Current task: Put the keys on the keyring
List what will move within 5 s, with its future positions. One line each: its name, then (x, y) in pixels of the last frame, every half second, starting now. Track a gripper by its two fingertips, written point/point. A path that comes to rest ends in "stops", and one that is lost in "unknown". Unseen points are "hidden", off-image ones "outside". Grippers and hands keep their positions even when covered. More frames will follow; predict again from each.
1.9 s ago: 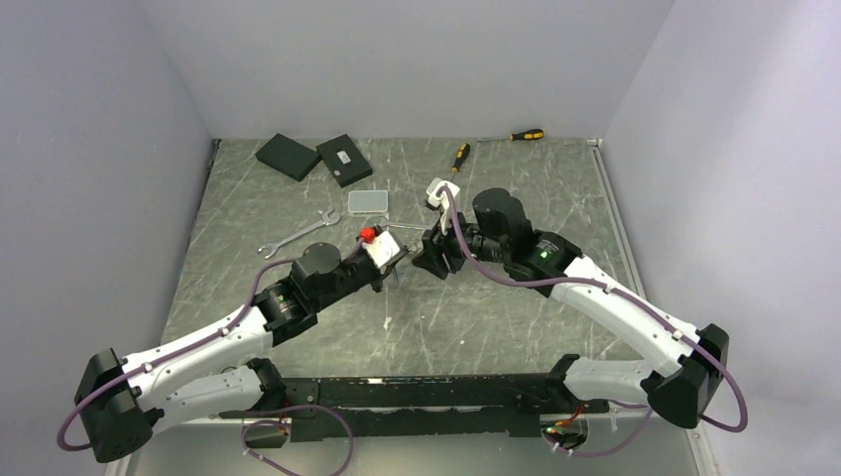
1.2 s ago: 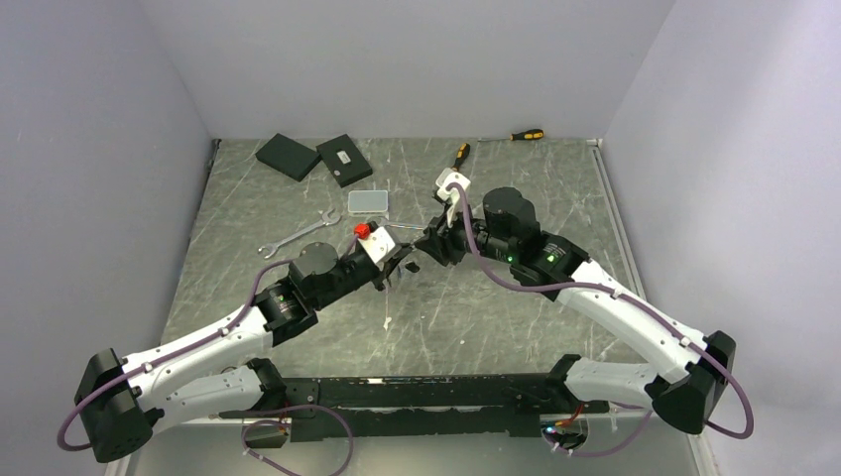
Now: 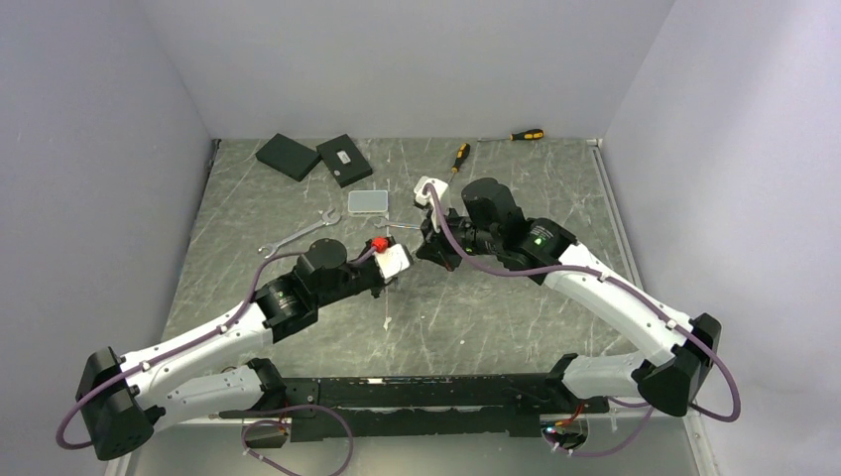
large flat metal keyring: (399, 263) (401, 267) (402, 266) (404, 260) (406, 259) (407, 260) (404, 258) (404, 261) (407, 259) (411, 252) (415, 246)
blue-headed key: hidden hidden hidden (402, 277) hidden hidden (401, 272) hidden hidden hidden (403, 258)
robot's left gripper: (411, 260)/(411, 260) (411, 268)/(411, 268) (412, 269)/(412, 269) (419, 252)/(419, 252) (422, 252)/(422, 252) (421, 251)/(421, 251) (418, 249)/(418, 249) (417, 254)/(417, 254) (416, 258)/(416, 258) (407, 238)/(407, 238) (412, 233)/(412, 233)
robot's right gripper: (417, 253)/(417, 253) (418, 265)/(418, 265) (414, 272)/(425, 257) (426, 265)/(434, 253) (425, 248)/(426, 245) (422, 249)/(424, 247) (418, 245)/(418, 245) (421, 254)/(421, 254) (416, 265)/(426, 253) (430, 264)/(443, 245) (423, 257)/(434, 238)

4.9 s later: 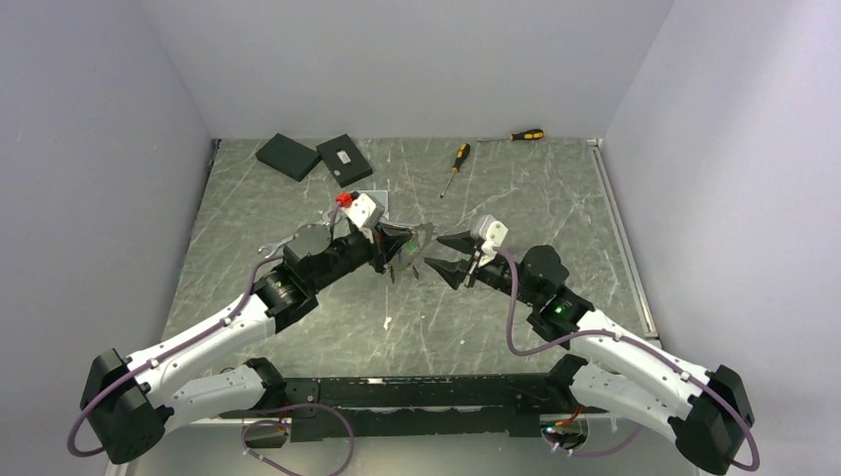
large flat metal keyring: (415, 246) (416, 246) (415, 247) (415, 246) (412, 245) (416, 241) (418, 243) (381, 243) (363, 247) (377, 250) (392, 255)
green-headed key: (411, 247) (417, 244) (419, 241) (417, 241) (422, 227) (426, 218) hidden (365, 217) hidden hidden (435, 277)
blue-headed key: (402, 258) (405, 258) (406, 260) (405, 259) (406, 261) (412, 254) (412, 231) (385, 231) (383, 238) hidden hidden
black-headed key: (392, 274) (397, 275) (398, 274) (398, 272) (401, 273) (401, 275) (422, 272) (387, 267) (342, 279) (349, 245) (357, 233)
robot's left gripper: (411, 233)/(411, 233) (418, 235)/(418, 235) (418, 235)/(418, 235) (415, 233)/(415, 233) (400, 224)/(416, 240) (366, 222)/(392, 247) (331, 233)/(365, 260) (281, 224)/(325, 242) (271, 223)/(317, 238) stops
robot's right gripper: (425, 257)/(437, 238) (418, 257)/(427, 240) (418, 244)/(421, 240) (422, 242)/(423, 241) (425, 238)/(425, 237) (431, 220)/(431, 220) (425, 219)/(425, 218) (368, 199)/(368, 198) (366, 208)/(366, 207) (420, 259)/(420, 258) (439, 270)/(439, 270)

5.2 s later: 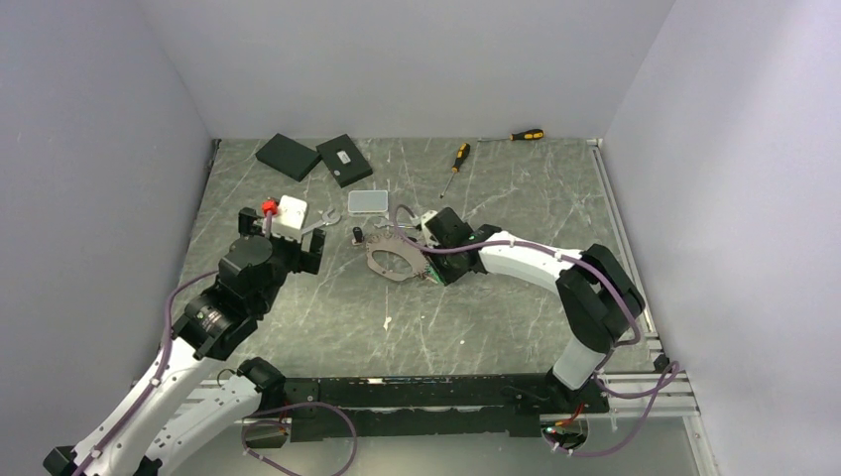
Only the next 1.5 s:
robot's left gripper: (272, 221)/(317, 235) (278, 221)/(321, 236) (304, 232)/(343, 248) (299, 232)/(338, 246)
robot's right gripper: (442, 278)/(449, 273) (432, 236)/(467, 219) (435, 200)/(474, 190) (439, 202)/(478, 192)

